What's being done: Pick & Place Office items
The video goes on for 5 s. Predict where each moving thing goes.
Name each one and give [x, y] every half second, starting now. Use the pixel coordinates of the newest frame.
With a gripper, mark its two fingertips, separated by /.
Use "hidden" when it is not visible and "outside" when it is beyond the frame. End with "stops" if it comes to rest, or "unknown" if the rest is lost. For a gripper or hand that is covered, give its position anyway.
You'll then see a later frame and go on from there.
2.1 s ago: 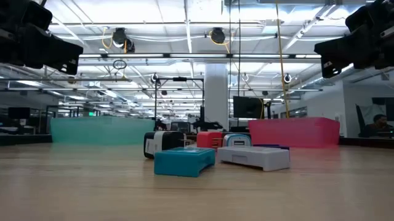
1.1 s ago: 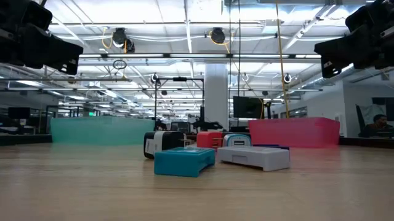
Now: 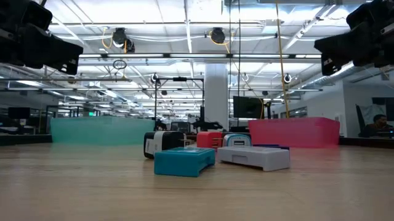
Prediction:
black plug adapter: [235, 142] [235, 142] [235, 142] [235, 142] [235, 142] [234, 142] [233, 142] [226, 114] [215, 69] [212, 61] [209, 52]
robot's left gripper: [82, 51]/[80, 50] outside [100, 34]/[100, 33] [102, 47]/[98, 38] [112, 57]/[104, 44] [114, 75]/[107, 66] [114, 75]/[107, 66] [116, 67]/[110, 52] [125, 61]/[121, 41] [168, 51]/[171, 30] [203, 58]/[210, 37]
robot's right gripper: [313, 58]/[313, 58] [314, 35]/[314, 35] [311, 34]/[311, 34] outside/[281, 13] [237, 55]/[232, 66] [235, 116]/[230, 118] [231, 131]/[228, 131] [224, 103]/[223, 103] [210, 58]/[211, 57] [205, 48]/[207, 44] [207, 46]/[209, 40]

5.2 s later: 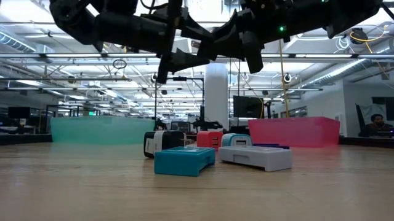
black plug adapter: [208, 49] [205, 45] [181, 45] [146, 61] [129, 78] [112, 95] [100, 112] hidden hidden hidden hidden
robot's left gripper: [210, 60]/[217, 40] [214, 55]/[218, 42] [185, 45]/[190, 38] [140, 65]/[145, 60] [128, 78]/[134, 75] [115, 96]/[121, 95] [99, 113]/[107, 112] [91, 127]/[100, 127] [91, 127]/[101, 127] [103, 119]/[119, 115] [106, 60]/[112, 45]
robot's right gripper: [207, 46]/[209, 40] [206, 47]/[210, 41] [224, 45]/[229, 44] [249, 58]/[249, 64] [275, 61]/[274, 66] [285, 57]/[283, 61] [284, 59]/[283, 62] stops

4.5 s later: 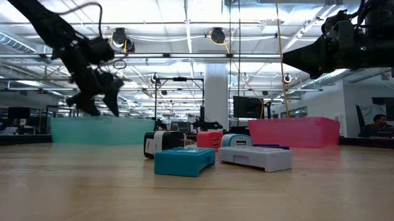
red USB charger: [209, 141] [209, 141] [209, 141] [209, 141] [209, 141] [209, 141] [209, 141] [209, 141] [209, 141] [209, 141] [204, 112]
robot's left gripper: [103, 119]/[119, 115] [106, 60]/[112, 45] [101, 39]/[98, 17] [102, 52]/[93, 37] [96, 58]/[86, 43] [98, 66]/[93, 52] [97, 69]/[94, 56] [98, 68]/[94, 55] [98, 67]/[94, 54] [98, 67]/[94, 54] [99, 56]/[96, 39]
robot's right gripper: [284, 61]/[283, 64] [284, 61]/[283, 64] [284, 61]/[283, 64] [284, 61]/[283, 64] [287, 56]/[284, 60] [265, 40]/[262, 45] [205, 76]/[207, 78] [206, 111]/[216, 114] [204, 127]/[215, 130] [208, 131]/[216, 132] [209, 126]/[215, 126]

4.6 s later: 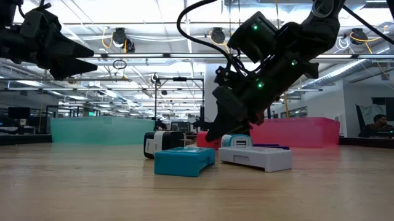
red USB charger: [209, 141] [203, 105] [198, 73] [196, 59] [194, 46] [188, 38] [176, 38] [160, 42] [138, 55] [115, 67] [103, 85]
robot's left gripper: [98, 67]/[94, 54] [99, 56]/[96, 38] [104, 32]/[90, 7] [131, 54]/[126, 28] [176, 47]/[179, 21] [196, 51]/[202, 27] [197, 46]/[199, 33] [154, 41]/[157, 33] [124, 58]/[128, 53] [115, 69]/[118, 64] [101, 84]/[108, 81]
robot's right gripper: [209, 131]/[216, 132] [207, 115]/[212, 115] [205, 64]/[206, 66] [201, 44]/[199, 48] [201, 45]/[201, 42] [201, 39]/[203, 34] [201, 39]/[203, 35] [225, 39]/[227, 42] [269, 37]/[268, 43] [290, 39]/[287, 45] [293, 46]/[290, 50]

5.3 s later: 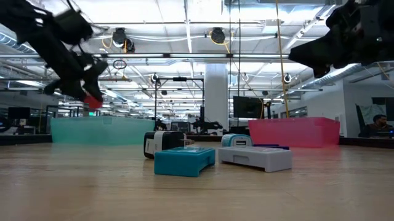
red USB charger: [93, 101] [75, 122] [73, 133] hidden hidden hidden hidden hidden hidden hidden hidden
light blue and white USB charger: [236, 145] [236, 145] [236, 145] [236, 145] [236, 145] [236, 145] [236, 145] [236, 145] [225, 143] [220, 143] [218, 143]
robot's left gripper: [94, 104]/[102, 101] [77, 125]/[87, 125] [74, 132]/[86, 133] [90, 105]/[99, 105] [114, 81]/[118, 76] [108, 59]/[103, 49] [100, 57]/[97, 48] stops
robot's right gripper: [290, 49]/[288, 53] [290, 52]/[288, 55] [290, 52]/[288, 55] [290, 52]/[288, 55] [290, 52]/[288, 55] [285, 43]/[282, 47] [248, 56]/[246, 61] [233, 97]/[222, 103] [236, 130]/[230, 123] [226, 120]/[223, 121] [206, 112]/[205, 115]

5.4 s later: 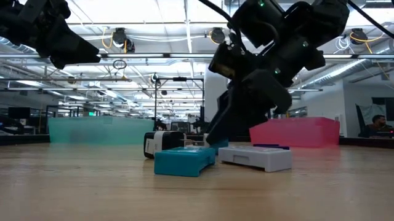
light blue and white USB charger: [215, 144] [220, 109] [225, 75] [224, 51] [223, 31] [224, 20] [225, 9] [224, 1] [205, 14] [161, 56] [135, 82]
robot's left gripper: [101, 59]/[100, 51] [101, 57]/[101, 48] [102, 58]/[101, 47] [126, 48]/[128, 39] [163, 45]/[167, 34] [219, 12]/outside [226, 7]/outside [228, 4]/outside [203, 15]/[206, 10] [151, 66]/[156, 64] [135, 95]/[141, 94]
robot's right gripper: [205, 126]/[203, 126] [209, 130]/[207, 129] [223, 66]/[223, 68] [223, 32]/[223, 37] [223, 12]/[222, 19] outside/[223, 2] outside outside outside/[241, 0] [258, 4]/[254, 17] [257, 6]/[254, 18]

